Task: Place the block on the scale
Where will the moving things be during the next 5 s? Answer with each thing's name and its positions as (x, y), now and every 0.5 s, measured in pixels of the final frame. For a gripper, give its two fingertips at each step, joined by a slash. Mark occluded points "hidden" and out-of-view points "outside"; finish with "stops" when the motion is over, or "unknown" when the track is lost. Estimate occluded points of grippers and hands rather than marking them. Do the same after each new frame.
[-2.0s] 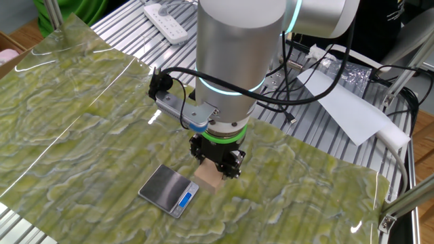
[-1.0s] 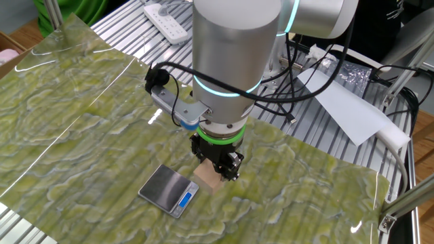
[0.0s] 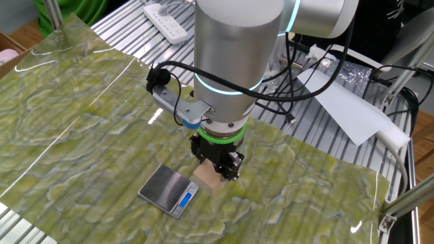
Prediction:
wooden block: (208, 177) (203, 181) (197, 180) (191, 183) (184, 186) (177, 186) (168, 185) (169, 180) (172, 177) (171, 178) (169, 179)
gripper: (222, 179)/(204, 165) (218, 183)/(200, 168) (208, 183)/(189, 169) (200, 187)/(181, 173) (199, 186)/(180, 172) (186, 190)/(167, 176) (179, 186)/(159, 173) (186, 178)/(167, 165) (183, 177)/(164, 164) (179, 175)/(161, 162) (180, 178)/(162, 165)

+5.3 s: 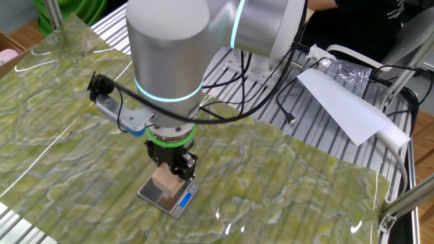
wooden block: (168, 180) (167, 182) (165, 185) (165, 186) stops

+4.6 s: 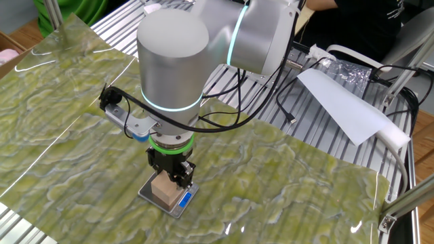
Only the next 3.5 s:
gripper: (178, 187)/(161, 175) (179, 188)/(161, 175) (181, 187)/(160, 172) (183, 180)/(158, 163) (181, 166)/(161, 153) (178, 154)/(164, 147) (180, 145)/(179, 145) (182, 144)/(182, 144)

